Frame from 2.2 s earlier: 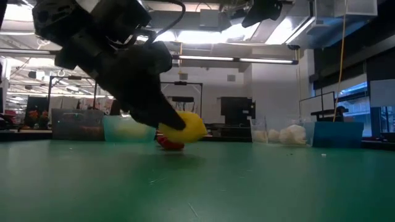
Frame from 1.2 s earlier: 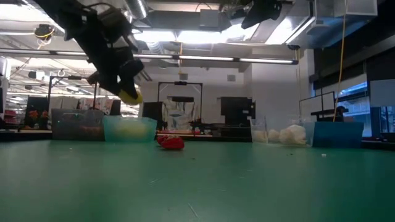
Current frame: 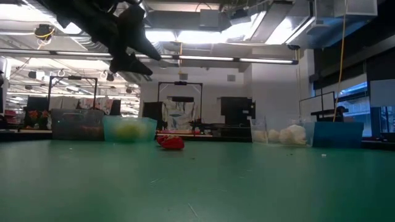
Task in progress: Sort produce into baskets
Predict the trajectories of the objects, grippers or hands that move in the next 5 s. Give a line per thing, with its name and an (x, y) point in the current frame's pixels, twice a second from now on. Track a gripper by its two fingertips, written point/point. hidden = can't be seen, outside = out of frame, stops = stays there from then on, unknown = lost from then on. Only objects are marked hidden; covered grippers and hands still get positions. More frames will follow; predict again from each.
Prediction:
robot's left gripper: (152, 73)/(160, 60) (156, 66)/(163, 51) (164, 94)/(173, 90) (162, 117)/(174, 115) (156, 133)/(171, 133) (156, 143)/(171, 143) (160, 143)/(169, 143) (165, 139)/(169, 139) (175, 91)/(179, 88) (141, 84)/(146, 82) (131, 100)/(142, 96)
robot's right gripper: outside outside outside/(289, 9) outside/(289, 9) outside/(290, 12) outside/(292, 16) stops

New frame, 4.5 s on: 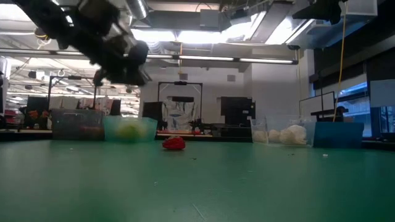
robot's left gripper: (141, 84)/(146, 82) (131, 100)/(142, 96) (137, 100)/(146, 97) (135, 99)/(146, 95) (138, 113)/(149, 111) (135, 127)/(146, 126) (134, 139)/(143, 139) (146, 129)/(147, 129) (135, 108)/(135, 108) (146, 82)/(146, 82) (150, 105)/(151, 102)
robot's right gripper: outside/(293, 18) outside/(293, 18) outside/(293, 18) (288, 1)/(294, 19) (289, 4)/(295, 20) (289, 5)/(296, 20) stops

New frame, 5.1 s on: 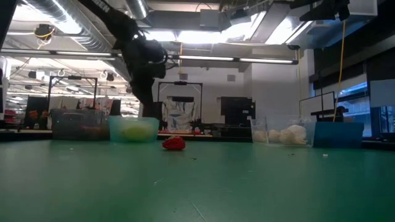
red strawberry: hidden hidden hidden hidden hidden hidden (108, 93) (105, 96) (100, 101) (96, 105) (94, 108)
robot's left gripper: (150, 109)/(151, 106) (151, 120)/(151, 119) (149, 131)/(149, 130) (148, 136)/(149, 136) (151, 136)/(152, 136) (153, 124)/(153, 124) (124, 96)/(125, 95) (97, 104)/(98, 104) (99, 105)/(100, 105) (96, 106)/(98, 106) (95, 107)/(96, 107)
robot's right gripper: (290, 8)/(300, 20) (292, 9)/(302, 21) (297, 6)/(307, 18) stops

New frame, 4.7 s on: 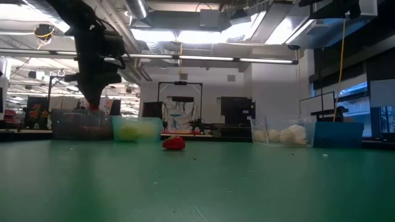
robot's left gripper: (95, 107)/(96, 107) (96, 107)/(98, 107) (94, 107)/(96, 107) (92, 107)/(99, 107) (116, 104)/(128, 99) (165, 91)/(170, 80) (179, 122)/(184, 117) (175, 134)/(182, 131) (172, 135)/(180, 133) (168, 144)/(176, 144) (168, 143)/(175, 144)
robot's right gripper: (298, 6)/(309, 19) (298, 6)/(309, 19) (298, 7)/(309, 19) (298, 8)/(309, 20) (298, 8)/(309, 20) (299, 10)/(310, 23) (299, 11)/(310, 24) (299, 12)/(311, 26) stops

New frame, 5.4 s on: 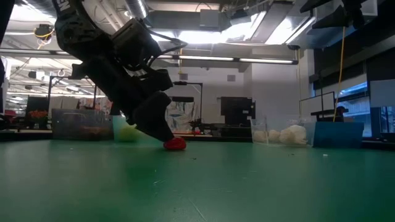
small dark green vegetable: hidden (178, 121) (142, 75) hidden (77, 133) stops
robot's left gripper: (171, 142)/(174, 143) (174, 124)/(177, 124) (140, 74)/(143, 73) (86, 96)/(94, 96) (115, 91)/(127, 85) (150, 84)/(156, 73) (171, 105)/(180, 96) (176, 147)/(189, 146) (171, 152)/(183, 151) (182, 139)/(187, 138) (153, 75)/(158, 73)
robot's right gripper: (300, 13)/(311, 28) (299, 13)/(311, 28) (300, 13)/(311, 28) (300, 14)/(312, 29) (300, 15)/(312, 29) (301, 17)/(313, 30) (298, 18)/(309, 33) (297, 18)/(306, 35) stops

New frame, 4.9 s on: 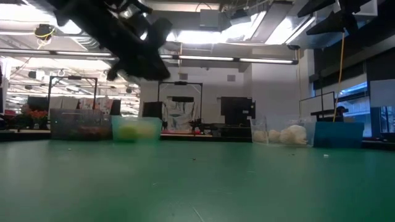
robot's left gripper: (166, 81)/(171, 78) (93, 79)/(99, 79) (87, 97)/(101, 94) (125, 52)/(130, 34) outside (105, 13)/outside (103, 26)/(88, 3) (104, 56)/(96, 38) (104, 65)/(97, 49) stops
robot's right gripper: (297, 18)/(306, 35) (297, 18)/(306, 35) (296, 19)/(306, 35) (301, 17)/(308, 35) (316, 1)/(316, 26) (311, 24)/(308, 46) (316, 30)/(308, 50) (309, 49)/(302, 67) (304, 66)/(304, 80) (309, 69)/(303, 81) (309, 70)/(303, 82)

